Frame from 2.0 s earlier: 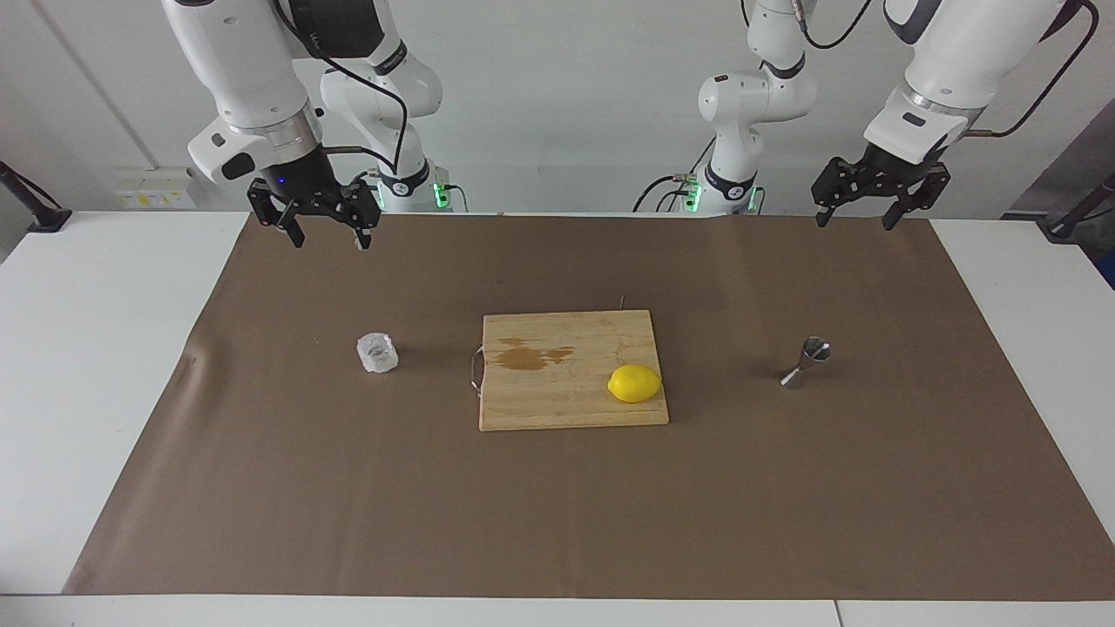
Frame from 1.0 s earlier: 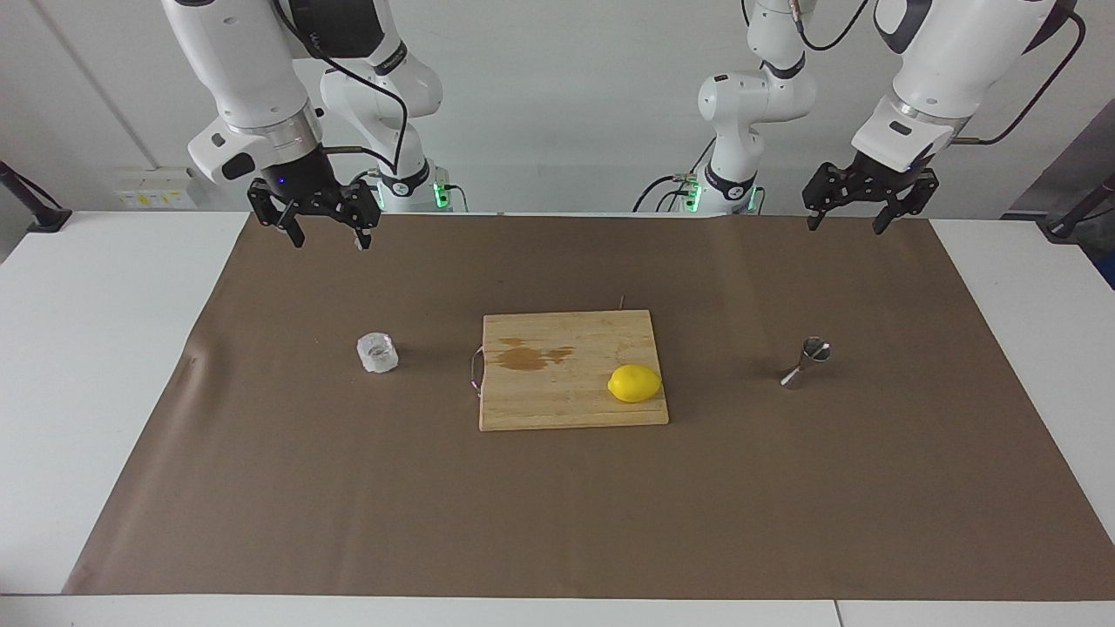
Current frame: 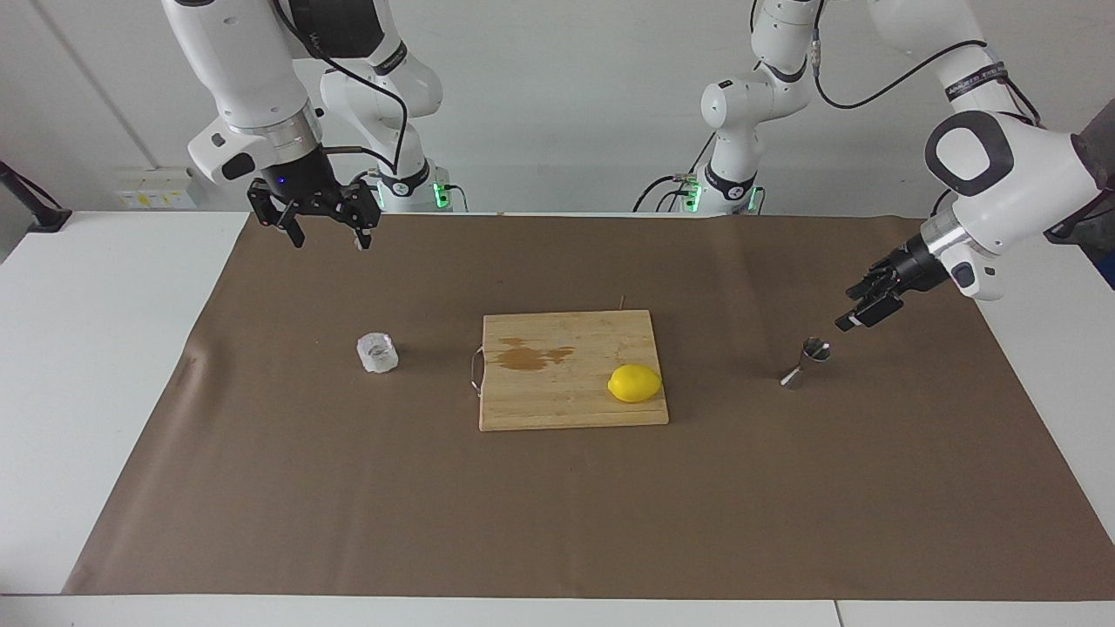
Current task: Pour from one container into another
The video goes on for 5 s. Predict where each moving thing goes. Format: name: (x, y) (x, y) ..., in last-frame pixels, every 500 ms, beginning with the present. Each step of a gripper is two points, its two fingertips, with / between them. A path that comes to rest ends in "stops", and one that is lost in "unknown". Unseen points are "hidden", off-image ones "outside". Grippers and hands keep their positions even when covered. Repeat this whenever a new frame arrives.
metal jigger: (805, 362) (805, 362) (805, 362) (805, 362) (805, 362) (805, 362) (805, 362) (801, 362) (770, 357) (677, 336) (582, 330)
robot's left gripper: (845, 328)/(851, 299) (854, 352)/(818, 316) (847, 356)/(803, 324) (850, 358)/(805, 328) (847, 362)/(799, 333) (845, 365)/(798, 337) (837, 365)/(798, 343) (828, 364)/(803, 349) (812, 360)/(788, 341) (685, 329)/(670, 308) (574, 319)/(565, 298)

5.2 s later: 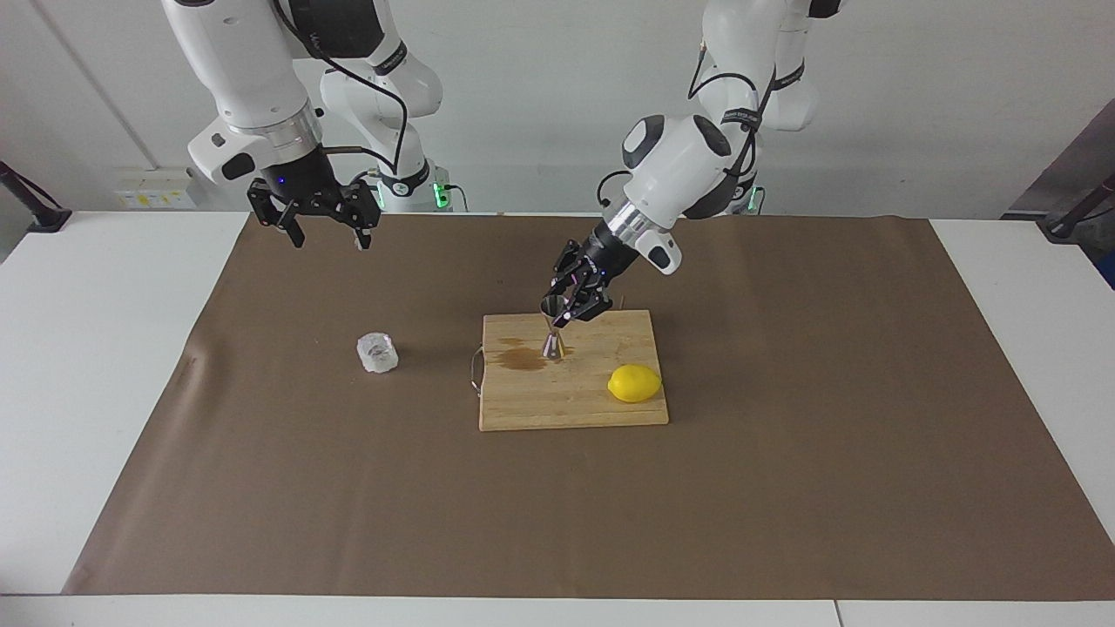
metal jigger: (554, 333) (521, 343) stops
robot's left gripper: (557, 326)/(548, 305) (521, 339)/(515, 318) (522, 341)/(515, 321) (524, 343)/(517, 319) (527, 334)/(526, 298) (563, 314)/(573, 279) (617, 321)/(647, 294) (711, 316)/(752, 298) (776, 306)/(824, 290) (809, 297)/(865, 291) (823, 279)/(885, 280)

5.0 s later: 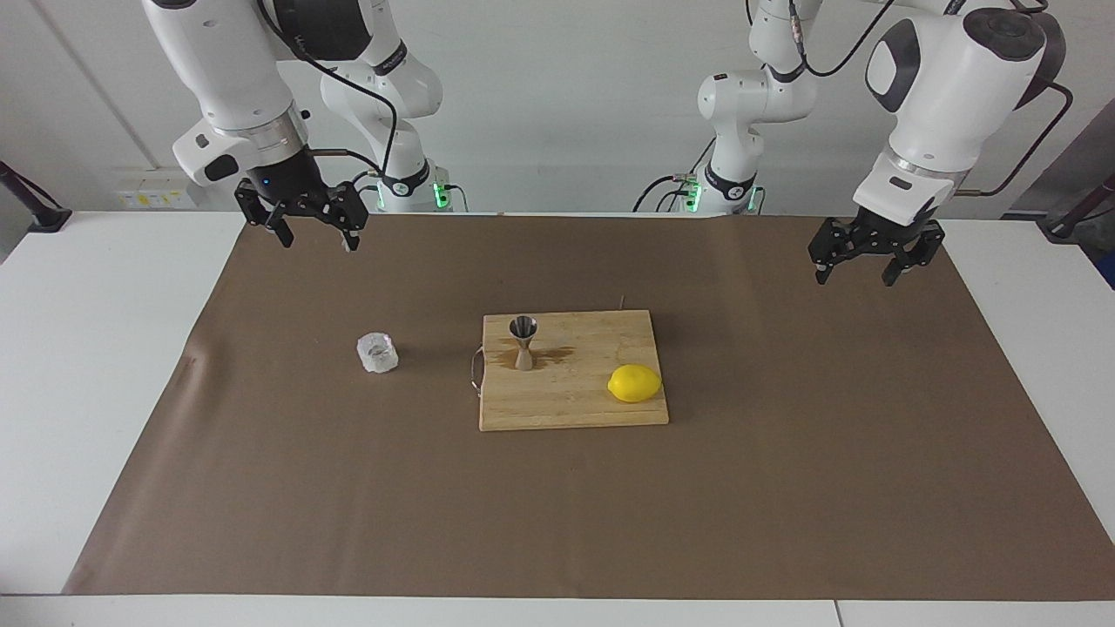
robot's left gripper: (826, 279)/(887, 280) (832, 273)/(894, 274) (844, 262)/(909, 262) (845, 255)/(911, 256) (845, 234)/(910, 234) (845, 226)/(908, 224) (844, 226)/(907, 224) (854, 219)/(918, 221) stops
robot's right gripper: (292, 243)/(353, 246) (298, 256)/(359, 255) (316, 266)/(370, 245) (318, 281)/(358, 246) (342, 315)/(367, 274) (356, 349)/(370, 308) (361, 372)/(374, 332) (367, 373)/(381, 333) (375, 378)/(388, 339) (383, 371)/(390, 350) (389, 371)/(396, 350)

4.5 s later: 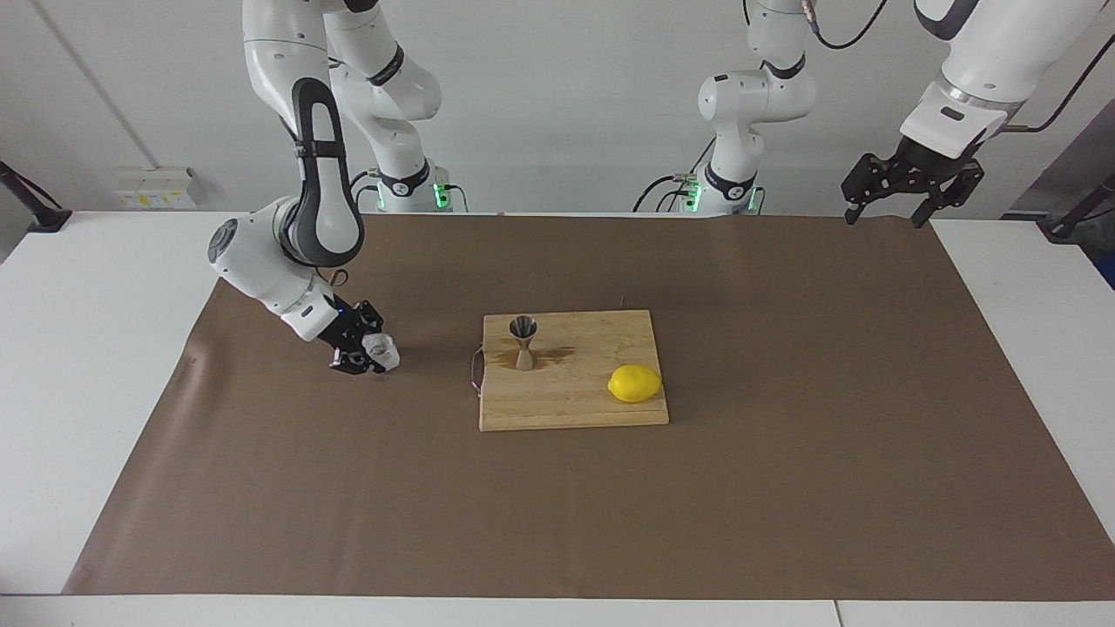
small clear glass: (380, 352) (388, 347) (393, 343) (396, 336) (415, 324) (453, 312) (486, 315) (493, 324) stops
robot's right gripper: (383, 371)/(390, 350) (389, 371)/(397, 350) (395, 365)/(404, 343) (394, 358)/(403, 336) (406, 347)/(415, 324) (450, 333)/(457, 311) (487, 336)/(487, 315) (495, 343)/(492, 323) (494, 349)/(488, 329) stops

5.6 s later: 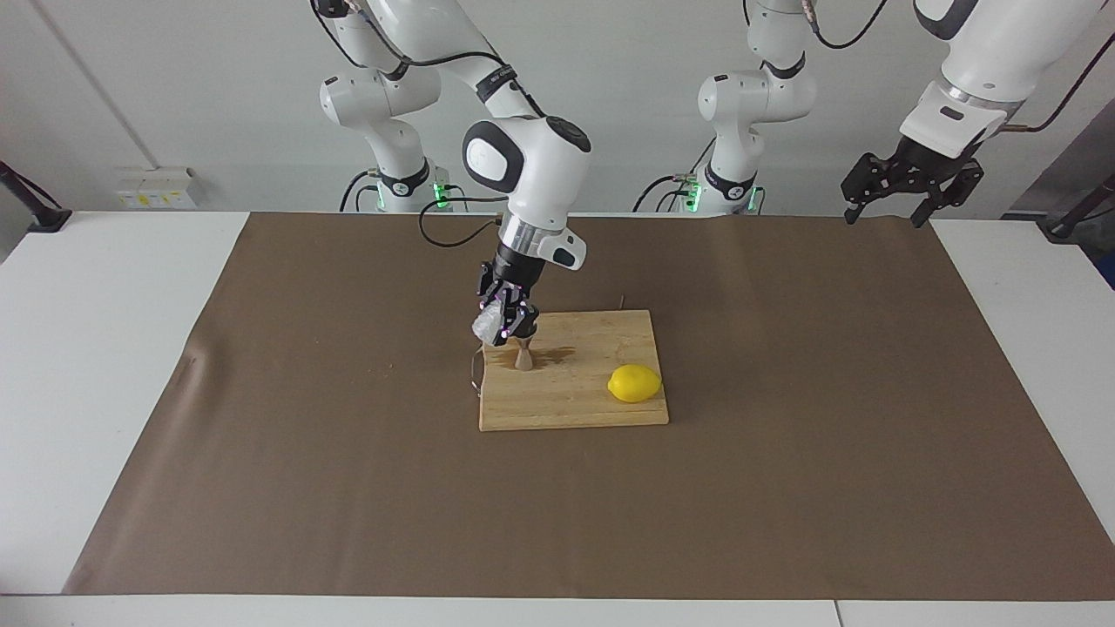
small clear glass: (493, 320) (493, 320) (492, 319) (494, 317) (495, 317) (493, 317) (486, 318) (464, 324) (423, 330) (382, 337) (364, 343)
robot's right gripper: (499, 345)/(485, 327) (498, 345)/(484, 327) (496, 342)/(482, 324) (500, 340)/(486, 322) (501, 340)/(486, 322) (499, 340)/(485, 322) (493, 341)/(483, 322) (466, 347)/(463, 326) (417, 351)/(424, 329) (376, 357)/(387, 335) (360, 362)/(370, 340)

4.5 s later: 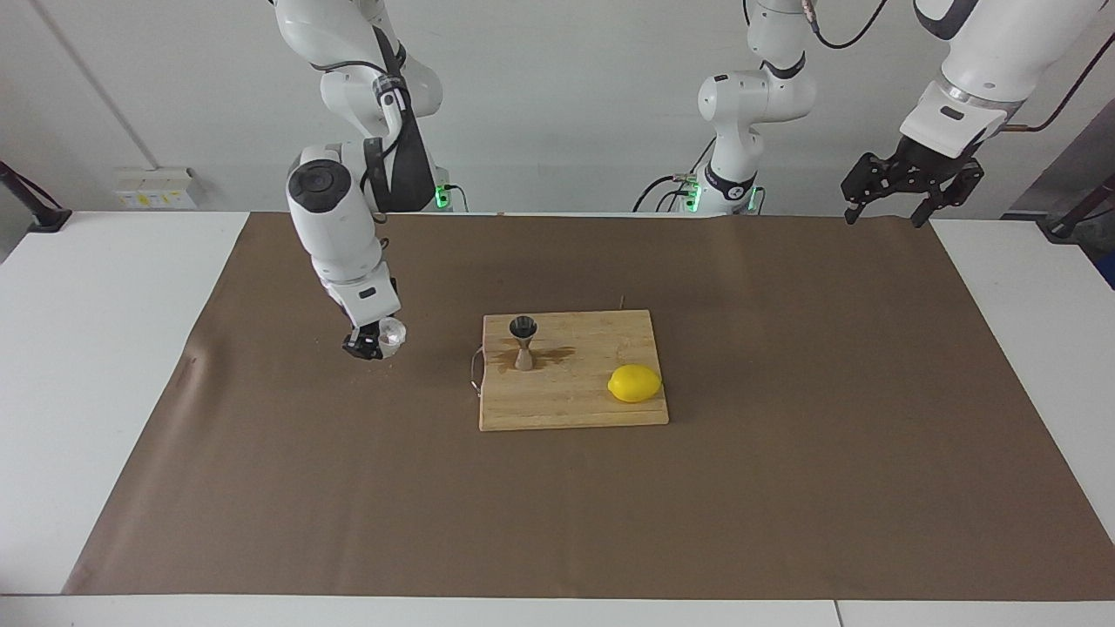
robot's right gripper: (378, 357)/(389, 334) (359, 363)/(369, 340) (365, 362)/(374, 340) (371, 362)/(379, 340) (374, 361)/(381, 340) (367, 369)/(383, 329) (356, 363)/(381, 323) (343, 353)/(380, 316) (337, 341)/(389, 313) (320, 308)/(380, 299) (293, 253)/(357, 253)

